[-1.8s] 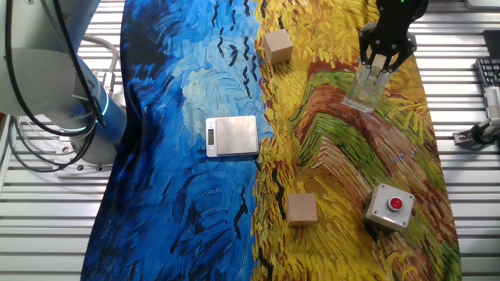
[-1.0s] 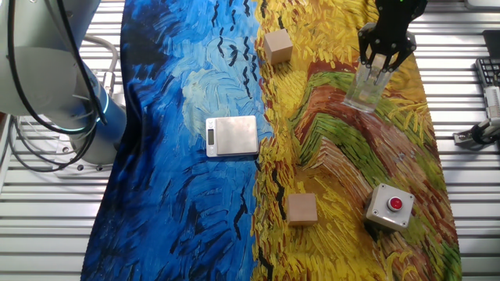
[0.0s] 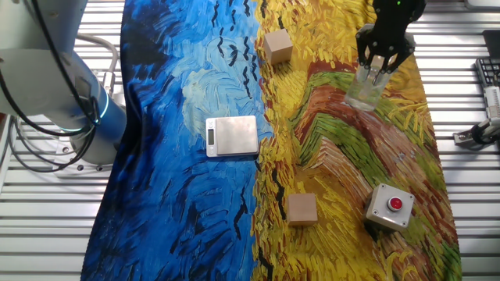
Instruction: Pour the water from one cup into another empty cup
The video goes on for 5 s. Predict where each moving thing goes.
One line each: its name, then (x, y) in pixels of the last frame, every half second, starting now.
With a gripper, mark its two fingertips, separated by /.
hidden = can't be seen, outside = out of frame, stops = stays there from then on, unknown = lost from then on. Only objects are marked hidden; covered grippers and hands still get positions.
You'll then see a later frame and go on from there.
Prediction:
clear cup with handle: (368, 85) (368, 89) (368, 94) (369, 98) (372, 100) (374, 100) (374, 103) stops
gripper: (366, 82)/(373, 84) (366, 83)/(372, 85) (363, 92)/(370, 95) (367, 97)/(373, 100) (368, 102)/(374, 105) (368, 104)/(374, 107) (368, 109)/(374, 111) (366, 111)/(373, 114) (366, 113)/(372, 116) stops

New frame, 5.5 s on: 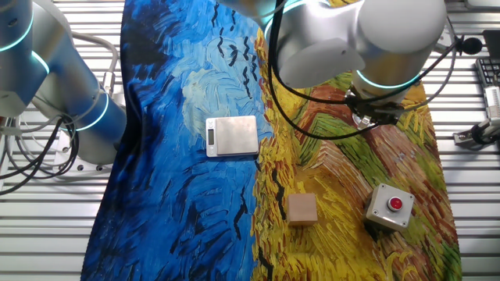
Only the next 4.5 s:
gripper: (364, 119)/(370, 121) (364, 118)/(369, 121) (362, 118)/(370, 122) (357, 116)/(375, 123) (354, 116)/(378, 125) (352, 124)/(377, 132) (343, 127)/(368, 136) (321, 115)/(345, 128) (314, 105)/(330, 120) (315, 103)/(323, 118)

